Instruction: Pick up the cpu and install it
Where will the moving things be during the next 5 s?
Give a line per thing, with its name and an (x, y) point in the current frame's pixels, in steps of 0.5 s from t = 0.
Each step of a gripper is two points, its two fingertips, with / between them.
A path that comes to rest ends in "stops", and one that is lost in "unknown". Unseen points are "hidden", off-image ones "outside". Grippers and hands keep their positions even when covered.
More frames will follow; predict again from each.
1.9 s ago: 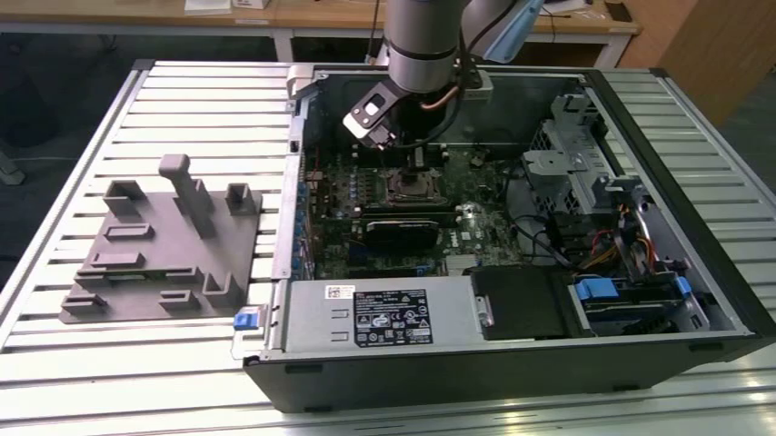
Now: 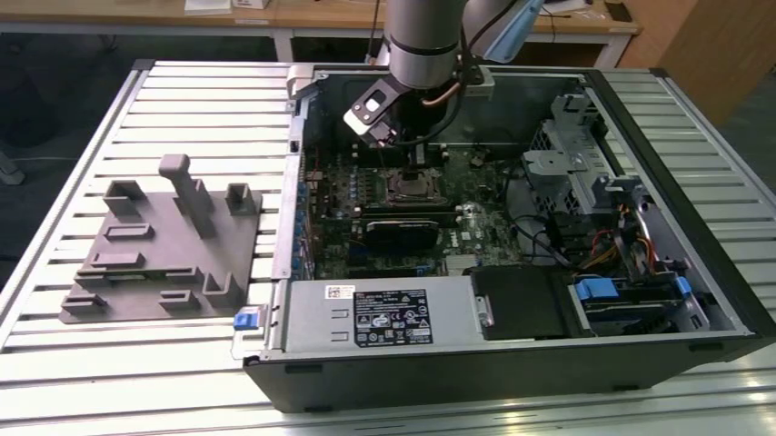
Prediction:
gripper: (408, 184)/(408, 183) (408, 183)/(408, 183) (408, 183)/(408, 183) (408, 182)/(408, 182) (408, 182)/(408, 181) (409, 180)/(409, 179) (409, 176)/(409, 176) (410, 174)/(410, 173) stops

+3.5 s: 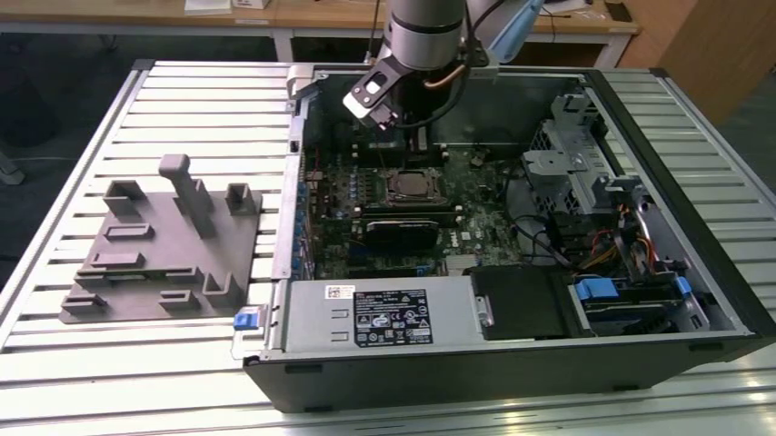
gripper: (410, 174)/(410, 173) (410, 171)/(410, 171) (410, 170)/(410, 169) (410, 168)/(410, 168) (411, 166)/(411, 166) (411, 163)/(411, 163) stops

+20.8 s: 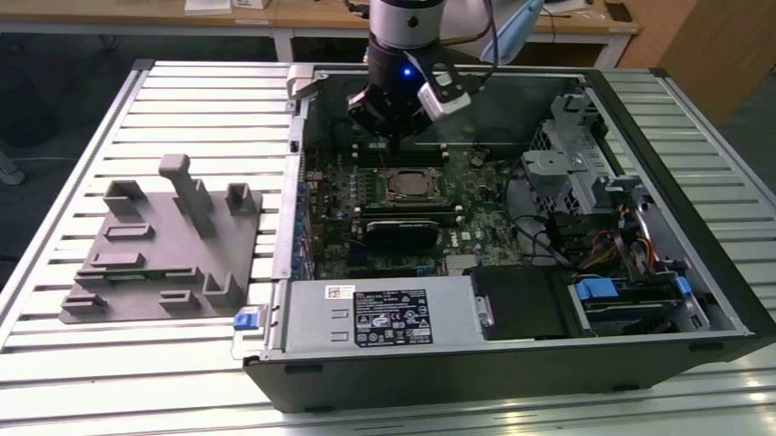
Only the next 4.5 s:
gripper: (391, 160)/(391, 160) (391, 160)/(390, 160) (390, 160)/(389, 160) (385, 161)/(385, 161) (379, 161)/(379, 161) (373, 160)/(373, 160) (367, 158)/(367, 158) (367, 154)/(367, 154) (369, 153)/(368, 153) (376, 153)/(376, 153)

